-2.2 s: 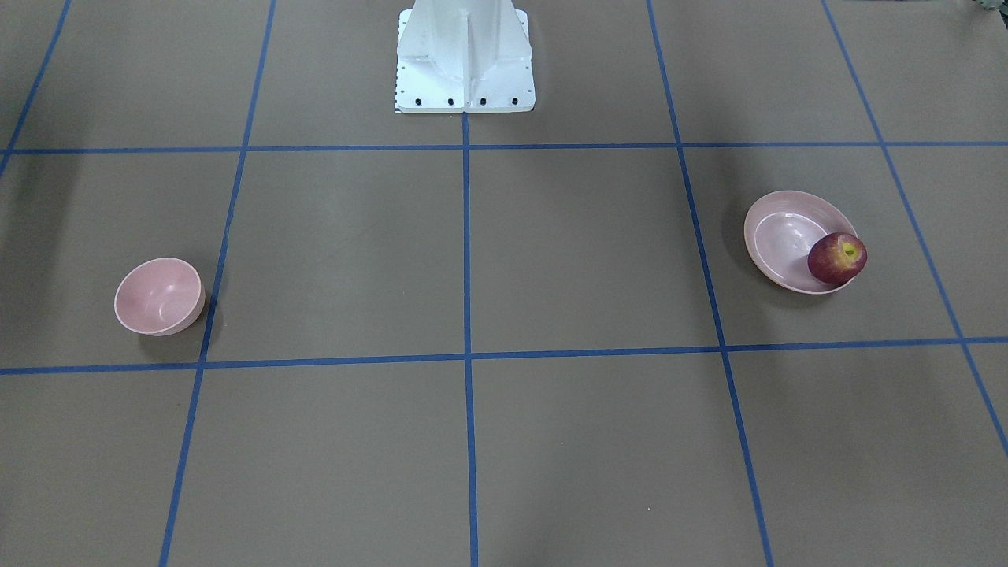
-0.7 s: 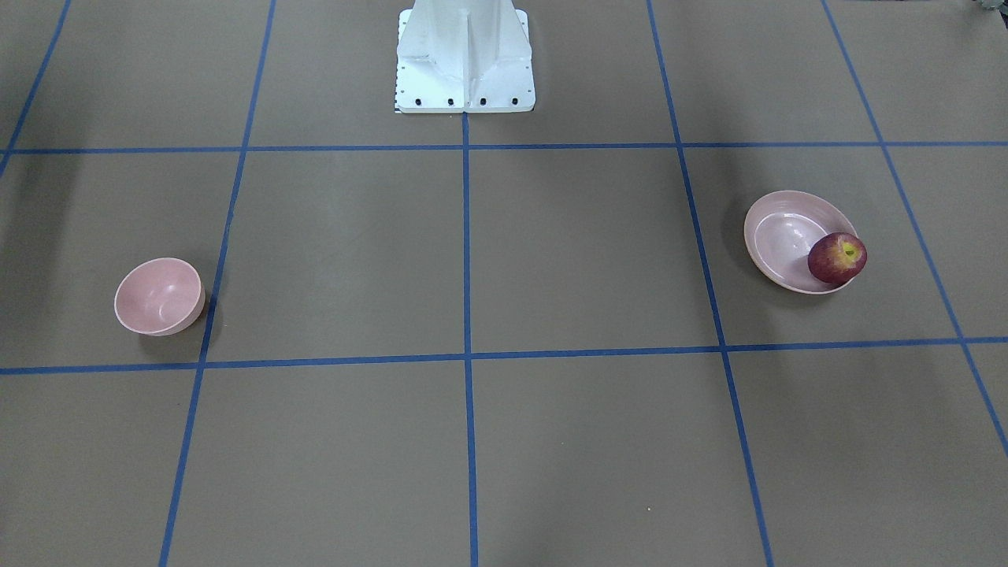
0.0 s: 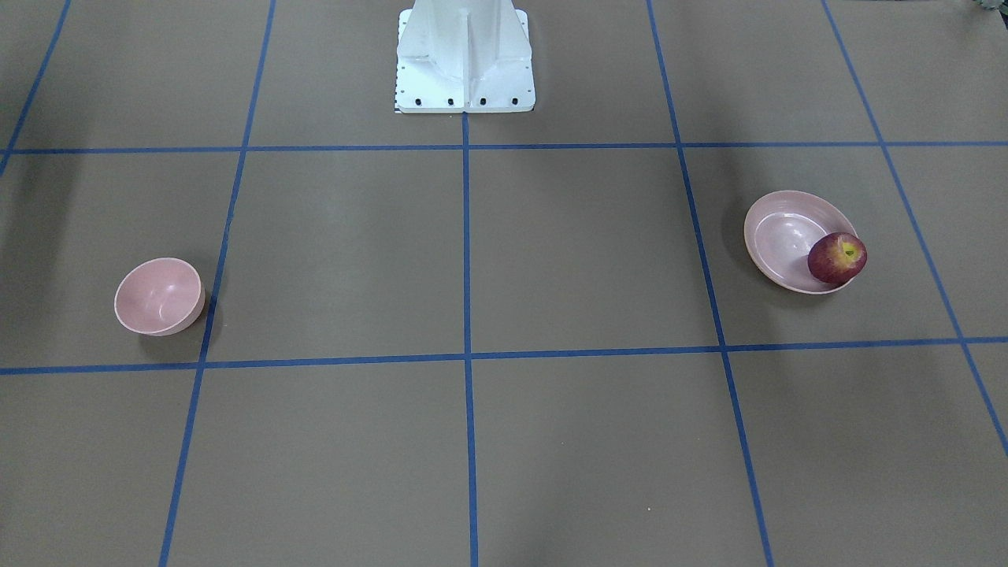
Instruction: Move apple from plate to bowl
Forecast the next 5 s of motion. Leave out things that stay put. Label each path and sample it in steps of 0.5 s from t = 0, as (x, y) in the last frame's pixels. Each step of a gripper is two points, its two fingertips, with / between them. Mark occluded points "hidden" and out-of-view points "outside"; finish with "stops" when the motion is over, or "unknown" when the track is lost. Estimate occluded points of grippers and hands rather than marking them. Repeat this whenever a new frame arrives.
small pink bowl: (159, 296) (159, 296) (159, 296) (159, 296) (159, 296) (159, 296) (162, 296) (182, 298) (202, 300) (223, 298) (244, 293)
robot's left gripper: outside outside outside outside outside outside outside outside outside outside/(952, 230) (905, 243)/(852, 243)
robot's right gripper: outside outside outside (71, 288)/(2, 299) (130, 307)/(70, 321) (155, 300)/(100, 315) (148, 296)/(121, 303) (136, 300)/(134, 300) (161, 305)/(159, 305) (192, 302)/(189, 303) (218, 294)/(215, 295)

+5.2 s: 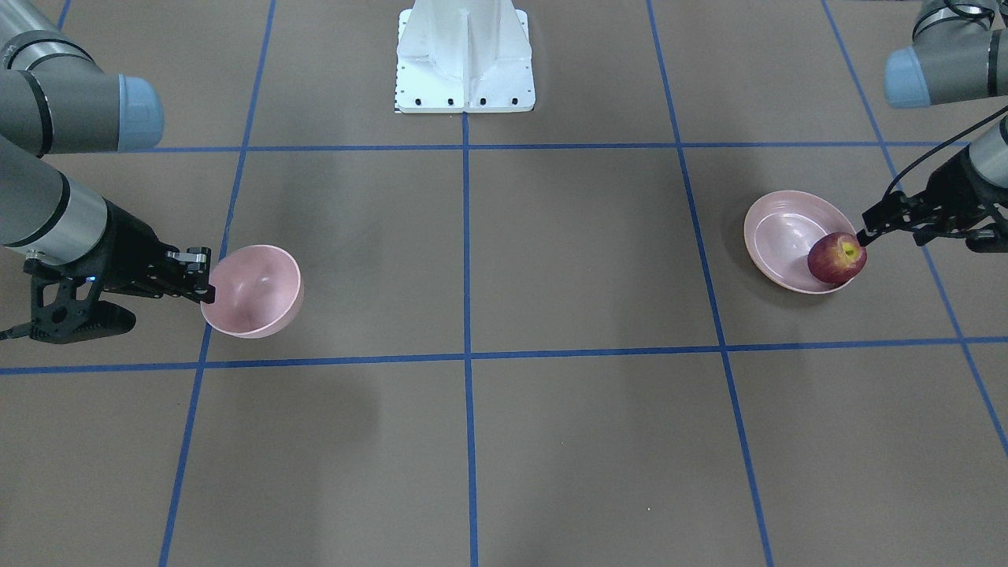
small pink bowl: (252, 291) (303, 279) (325, 271) (335, 264) (343, 259) (374, 266) (404, 272) (435, 279) (446, 296) (458, 303) (468, 307)
red apple: (836, 258) (836, 258) (836, 258) (836, 258) (835, 258) (815, 248) (795, 238) (775, 228) (761, 233) (749, 232) (723, 232)
robot's left gripper: (891, 245)/(838, 246) (882, 249)/(829, 250) (878, 255)/(827, 256) (867, 254)/(816, 255) (862, 255)/(814, 256) (854, 251)/(812, 251) (832, 224)/(789, 223) (801, 222)/(755, 222) (781, 225)/(735, 226) (777, 226)/(731, 227) (759, 224)/(714, 226)
robot's right gripper: (235, 289)/(232, 289) (282, 275)/(279, 275) (290, 271)/(287, 271) (298, 264)/(295, 264) (303, 259)/(300, 259) (322, 248)/(319, 249) (358, 244)/(356, 244) (398, 283)/(396, 283) (416, 304)/(414, 305) (428, 306)/(425, 307) (440, 306)/(428, 308)

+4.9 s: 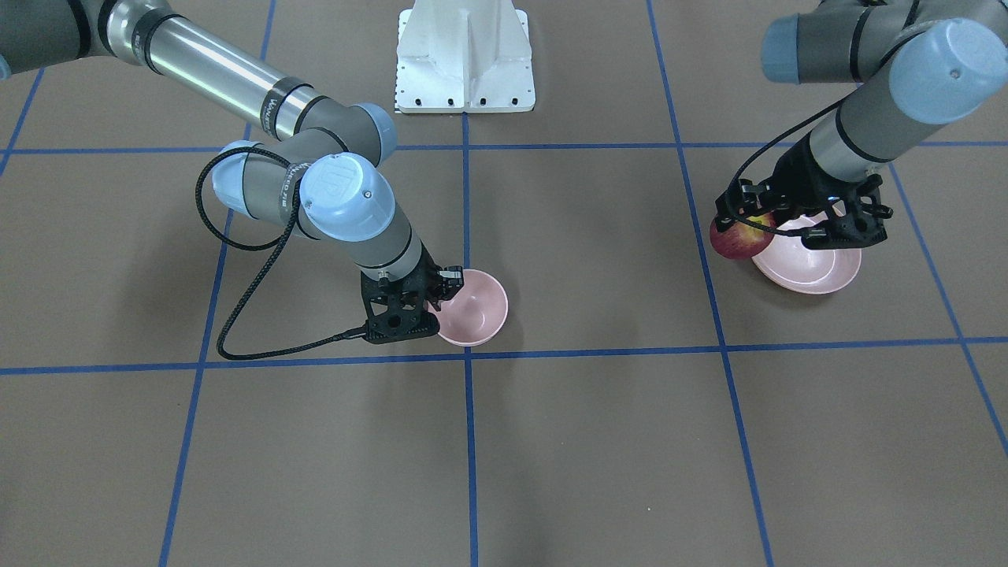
red apple: (740, 232) (659, 232) (579, 234) (515, 284) (485, 302) (473, 302) (468, 307) stops
robot's left gripper: (767, 225)/(722, 227) (703, 221)/(657, 224) (603, 226)/(554, 230) (528, 285)/(477, 290) (505, 293)/(457, 297) (502, 292)/(455, 297) (499, 298)/(450, 303) (515, 295)/(457, 299) (669, 289)/(604, 286) (930, 275)/(859, 270) outside
robot's right gripper: (436, 306)/(429, 307) (453, 310)/(412, 316) (407, 330)/(346, 335) (311, 335)/(250, 338) (283, 340)/(221, 342) (281, 340)/(219, 342) (283, 339)/(220, 341) (247, 348)/(182, 352) (110, 353)/(31, 366) outside outside

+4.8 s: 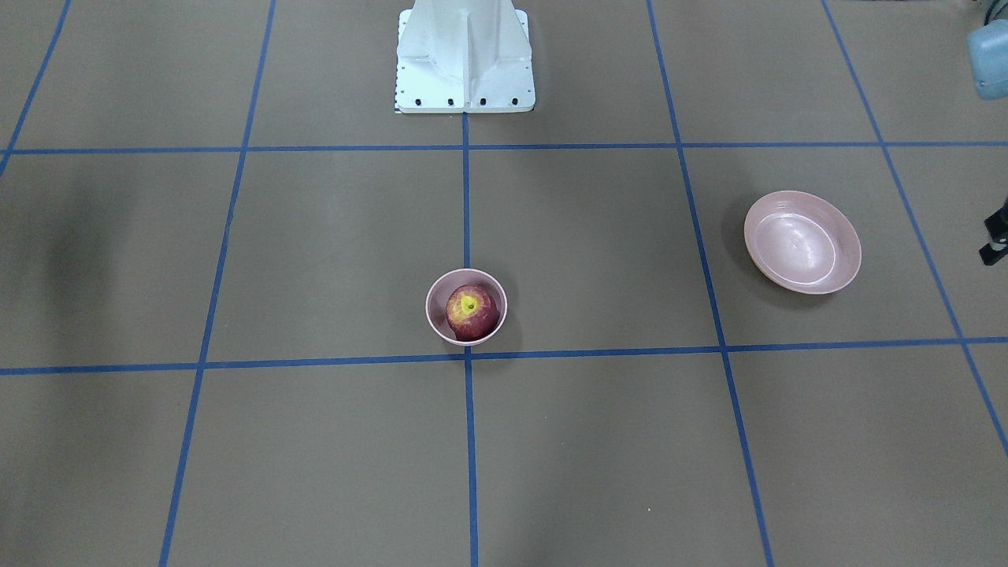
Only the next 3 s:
robot's left gripper: outside/(980, 258) outside outside outside stops

